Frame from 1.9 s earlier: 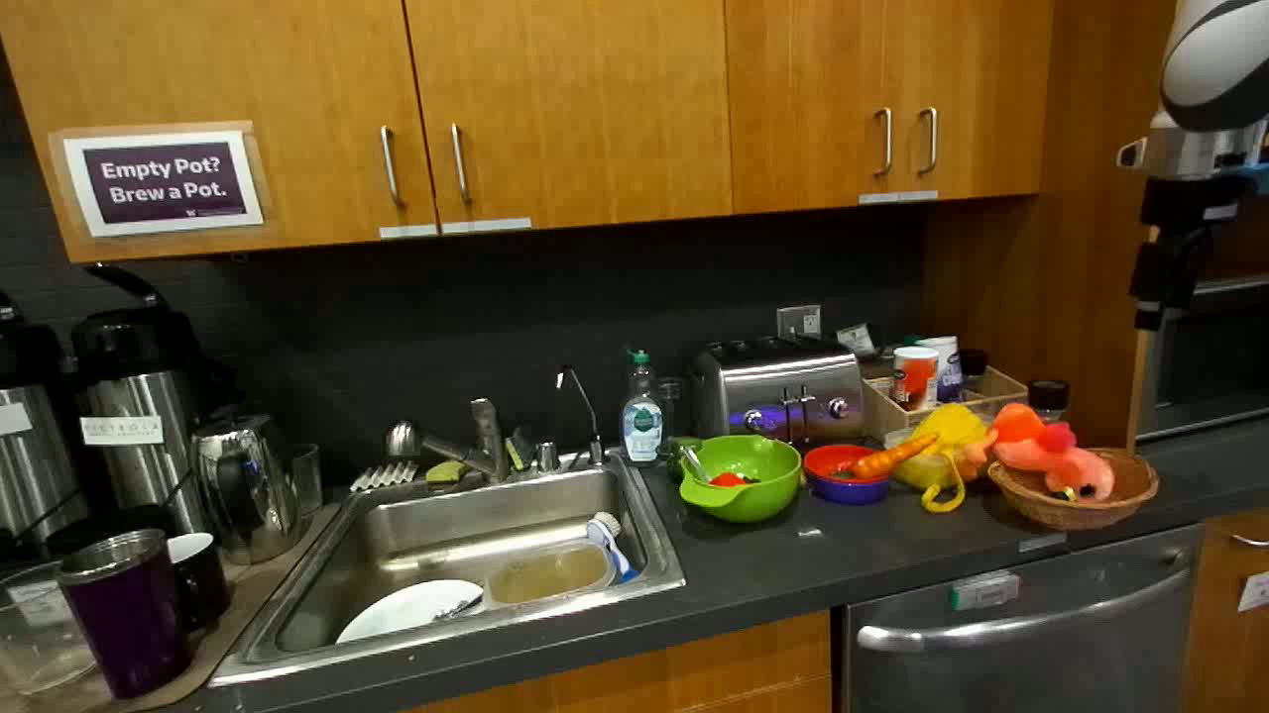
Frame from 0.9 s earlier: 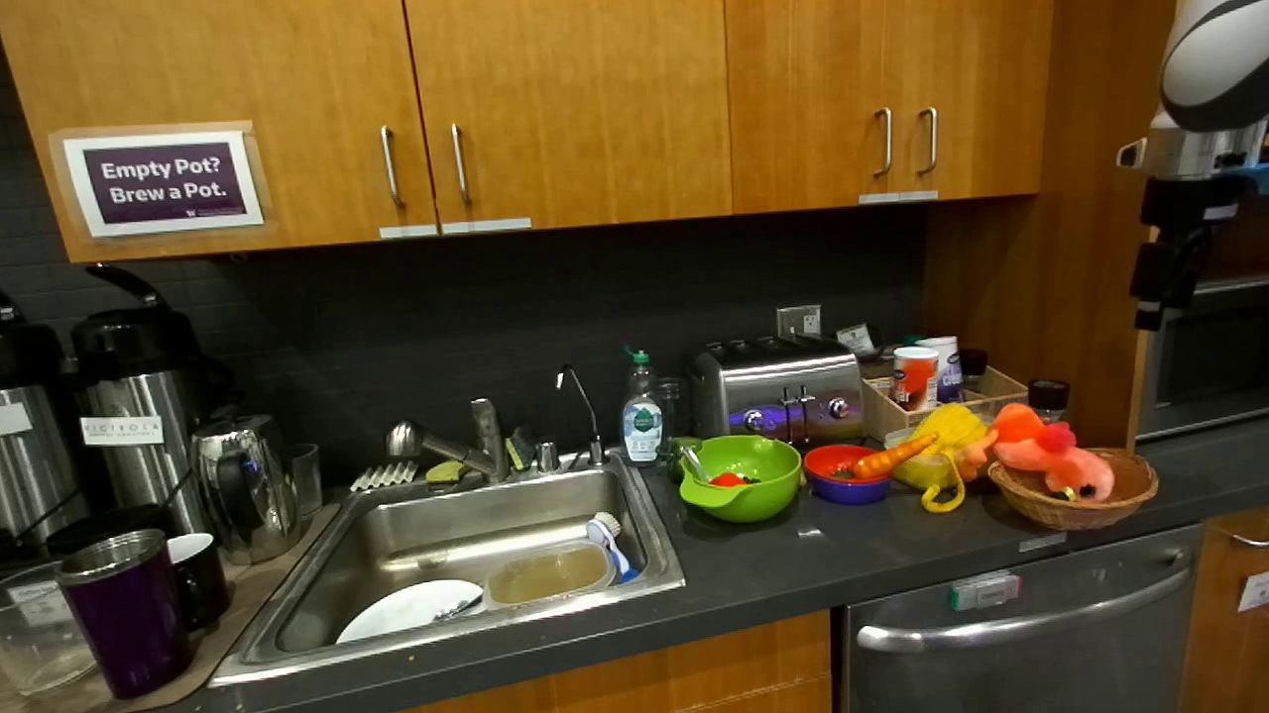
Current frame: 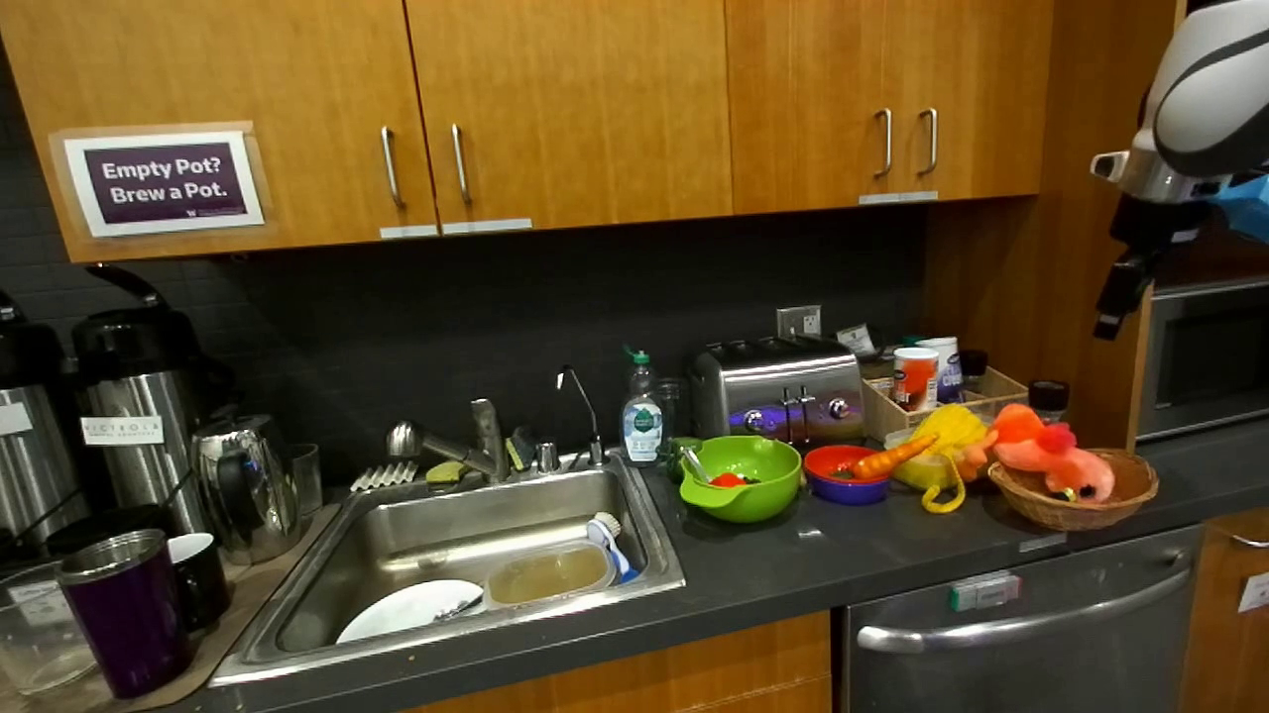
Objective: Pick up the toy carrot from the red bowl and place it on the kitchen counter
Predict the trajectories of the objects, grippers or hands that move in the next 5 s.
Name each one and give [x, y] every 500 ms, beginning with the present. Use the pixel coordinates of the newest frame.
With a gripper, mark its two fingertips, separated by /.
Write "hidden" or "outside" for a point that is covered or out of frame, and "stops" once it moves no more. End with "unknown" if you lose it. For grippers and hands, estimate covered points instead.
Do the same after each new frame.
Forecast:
gripper: [1125, 310]/[1105, 336] [1031, 345]/[1016, 369] [968, 393]/[963, 415] [971, 393]/[965, 415] [969, 393]/[965, 417] [925, 398]/[928, 421] [904, 406]/[912, 422] [900, 423]/[912, 436] [905, 424]/[917, 438] [905, 435]/[918, 448] [907, 447]/[919, 460]

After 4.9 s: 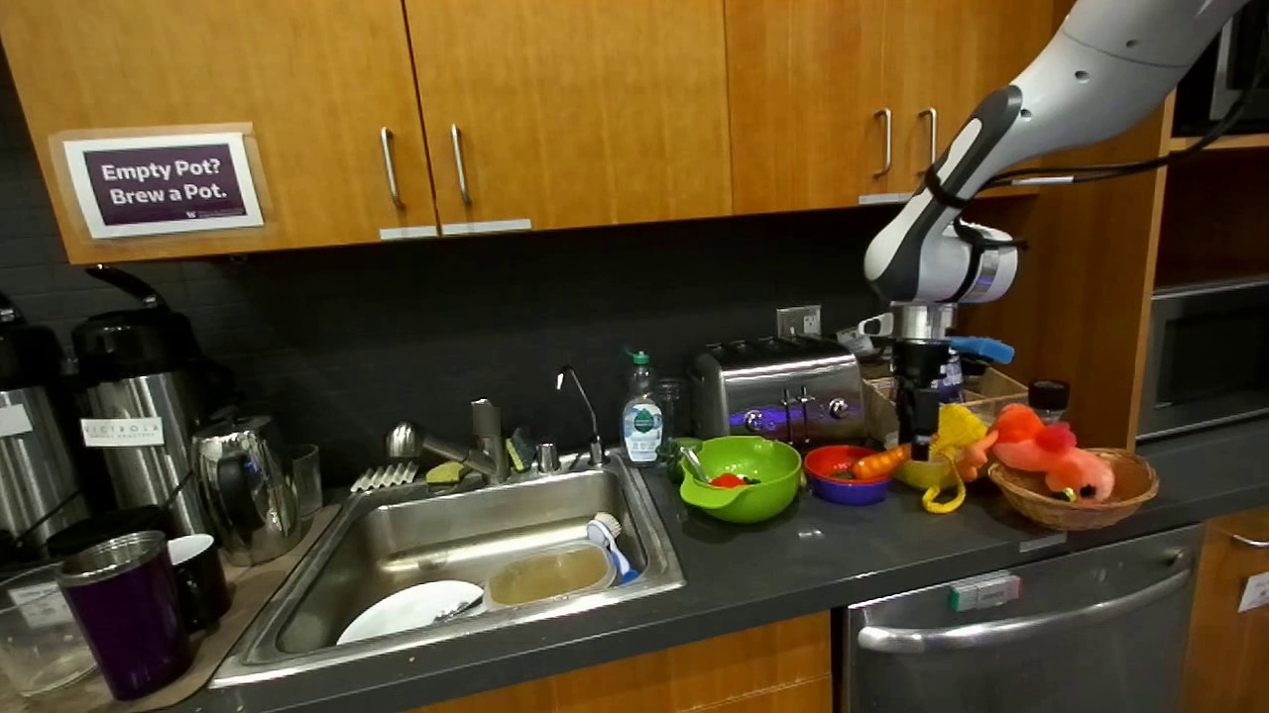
orange toy carrot: [884, 459] [877, 460] [870, 461] [868, 454] [877, 432] [886, 409] [898, 414] [883, 425] [884, 452] [890, 483] [906, 513]
gripper: [906, 446]/[920, 459] [909, 455]/[915, 462] [907, 456]/[911, 459] [902, 446]/[905, 450] [908, 419]/[910, 423] [925, 409]/[925, 414] [941, 419]/[939, 424] [924, 434]/[924, 438] [931, 460]/[935, 465] [931, 486]/[941, 492] [951, 515]/[965, 520]

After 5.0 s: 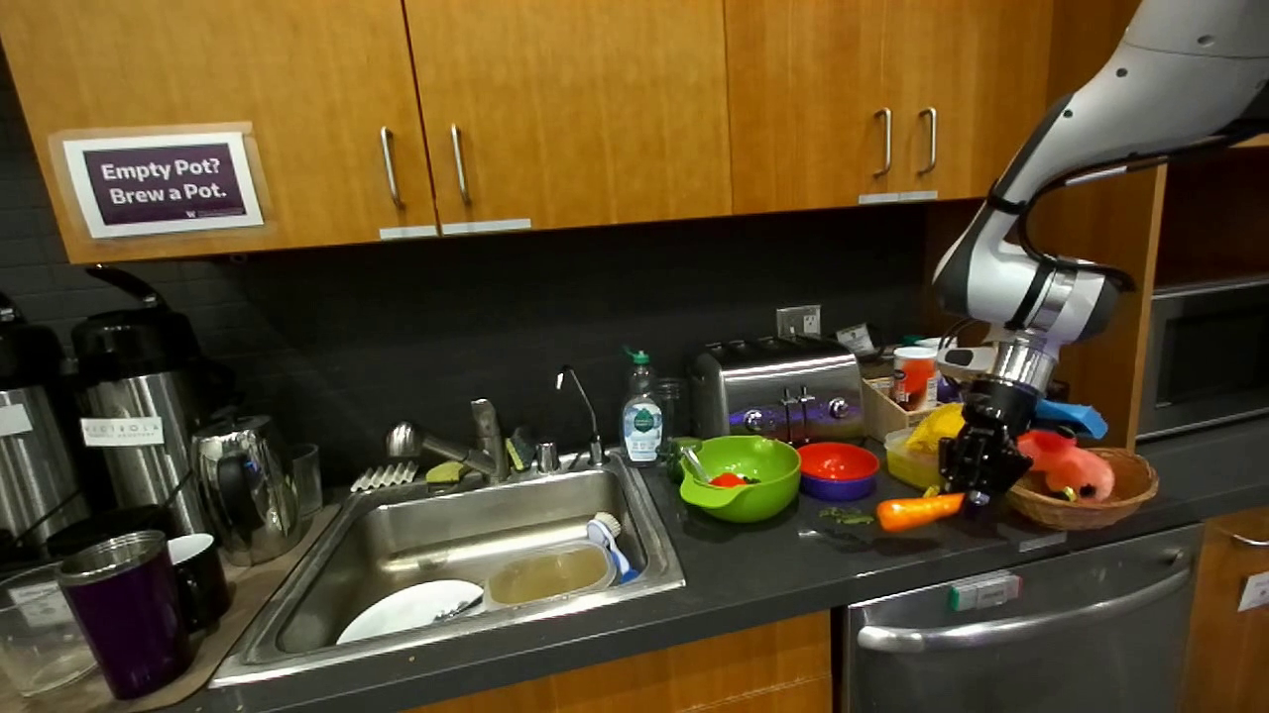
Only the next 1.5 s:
orange toy carrot: [906, 513] [895, 511] [885, 516] [878, 519]
gripper: [951, 515]/[965, 520] [936, 511]/[948, 516] [916, 514]/[930, 520] [897, 499]/[929, 513]

